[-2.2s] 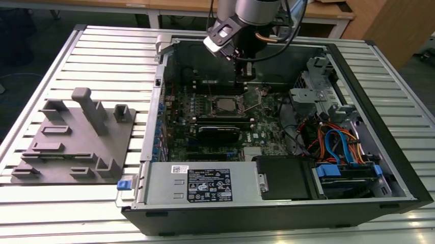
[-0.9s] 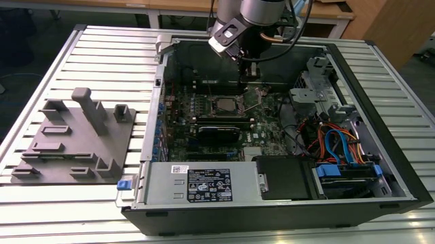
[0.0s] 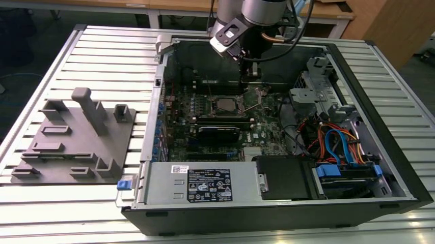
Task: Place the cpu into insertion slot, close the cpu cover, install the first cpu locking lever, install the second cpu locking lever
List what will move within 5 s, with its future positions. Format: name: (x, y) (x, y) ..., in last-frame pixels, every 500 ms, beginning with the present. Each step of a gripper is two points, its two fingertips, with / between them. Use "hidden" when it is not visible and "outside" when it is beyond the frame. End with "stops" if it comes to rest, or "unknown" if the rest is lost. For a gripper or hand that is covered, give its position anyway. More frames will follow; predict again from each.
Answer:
gripper: (241, 92)/(241, 92) (245, 92)/(245, 92) (246, 92)/(246, 92) (246, 92)/(246, 92) (246, 92)/(246, 92) (248, 92)/(248, 92) (249, 93)/(249, 93) (250, 94)/(250, 94) (252, 94)/(252, 94) stops

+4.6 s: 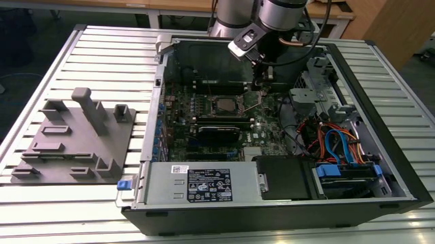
gripper: (253, 94)/(253, 94) (255, 95)/(255, 95) (256, 96)/(256, 96) (259, 97)/(259, 97) (261, 97)/(261, 97) stops

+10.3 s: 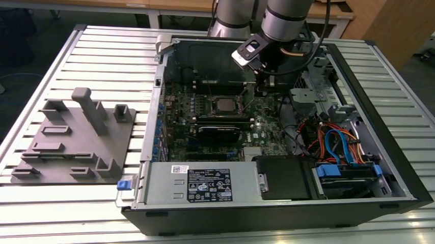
metal CPU socket cover: (246, 96) (246, 96) (246, 96) (245, 95) (243, 95) (242, 95) (242, 95) (241, 94) (240, 94) stops
gripper: (255, 99)/(255, 99) (255, 99)/(255, 99) (254, 99)/(254, 99) (253, 99)/(253, 99) (251, 99)/(251, 99) (250, 99)/(250, 99) (249, 99)/(249, 99) (249, 99)/(249, 99) stops

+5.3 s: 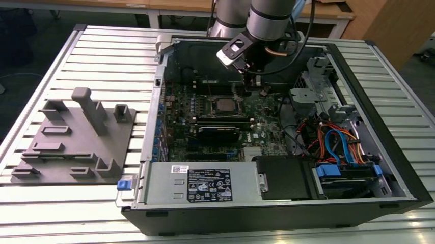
metal CPU socket cover: (236, 95) (226, 104) stops
gripper: (245, 99)/(245, 99) (243, 99)/(243, 99) (241, 99)/(241, 99) (239, 100)/(239, 100) (236, 101)/(236, 101) (236, 101)/(236, 101) (236, 101)/(236, 101) (234, 101)/(234, 101) (230, 102)/(230, 102) (226, 103)/(226, 103) (222, 104)/(222, 104)

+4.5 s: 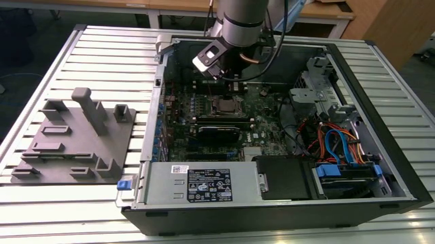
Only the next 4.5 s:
gripper: (226, 103)/(226, 103) (222, 104)/(222, 104) (219, 106)/(219, 105) (219, 107)/(219, 107) (218, 108)/(218, 108) (218, 109)/(218, 109) (218, 108)/(218, 108) (219, 108)/(219, 108) (224, 108)/(224, 108) (226, 108)/(226, 108)

